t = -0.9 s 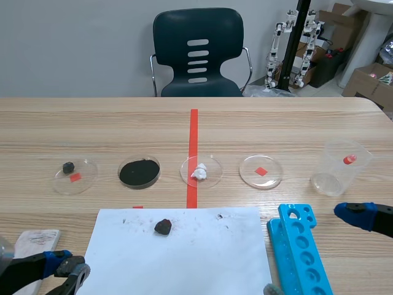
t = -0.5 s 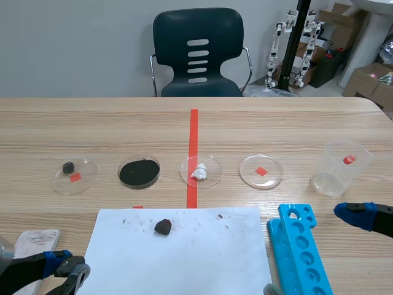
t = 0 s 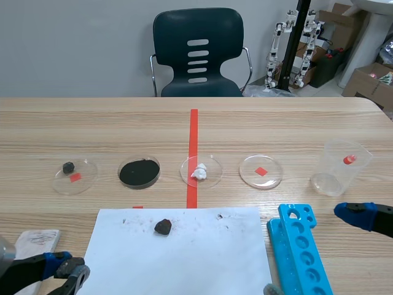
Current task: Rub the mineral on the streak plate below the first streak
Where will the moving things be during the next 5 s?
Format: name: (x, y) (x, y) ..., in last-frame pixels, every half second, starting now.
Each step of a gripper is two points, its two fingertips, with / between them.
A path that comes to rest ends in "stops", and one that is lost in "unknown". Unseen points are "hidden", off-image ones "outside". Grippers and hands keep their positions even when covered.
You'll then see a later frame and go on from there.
robot's left gripper: (64, 264)/(73, 270) (64, 264)/(73, 270) (60, 274)/(68, 278) (46, 251)/(54, 253) (12, 273)/(21, 273) (14, 275)/(22, 274) (21, 275)/(30, 275) (3, 278)/(12, 277) (24, 278)/(32, 277) outside/(7, 277) (25, 277)/(34, 277)

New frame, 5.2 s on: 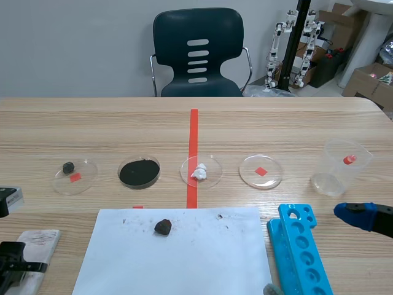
dark mineral chunk: hidden hidden hidden (22, 199) (17, 222) (38, 225) (43, 218) stops
robot's left gripper: (7, 276)/(16, 275) (16, 276)/(25, 275) (37, 236)/(44, 235) (20, 190)/(29, 191) (12, 218)/(21, 223) (33, 220)/(42, 227) (38, 212)/(47, 219) stops

